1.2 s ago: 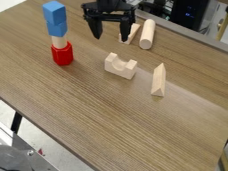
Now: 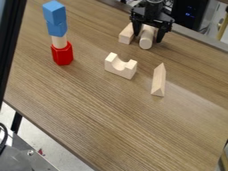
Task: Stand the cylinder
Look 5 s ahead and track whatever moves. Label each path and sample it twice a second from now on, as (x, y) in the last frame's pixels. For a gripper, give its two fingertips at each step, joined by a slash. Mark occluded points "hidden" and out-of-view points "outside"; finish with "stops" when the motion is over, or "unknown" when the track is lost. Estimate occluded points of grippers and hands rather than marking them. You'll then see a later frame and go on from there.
long wooden cylinder: (147, 34) (151, 34) (154, 37) (167, 41) (179, 31) (188, 16) (191, 10) (185, 20) (179, 31) (177, 37) (177, 40)
black robot gripper: (136, 35)/(158, 42) (142, 38)/(159, 42) (146, 42)/(161, 45) (160, 51)/(177, 48) (175, 40)/(190, 30) (190, 20)/(195, 10) (197, 8)/(197, 1) (191, 17)/(192, 9) (183, 31)/(185, 22) (181, 38)/(183, 29) (180, 41)/(182, 32)

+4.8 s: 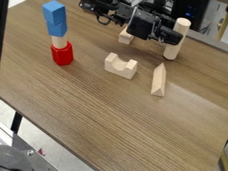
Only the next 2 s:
black robot gripper: (181, 40)/(182, 31) (180, 43)/(182, 32) (179, 44)/(181, 28) (177, 39)/(182, 24) (173, 34)/(181, 19)

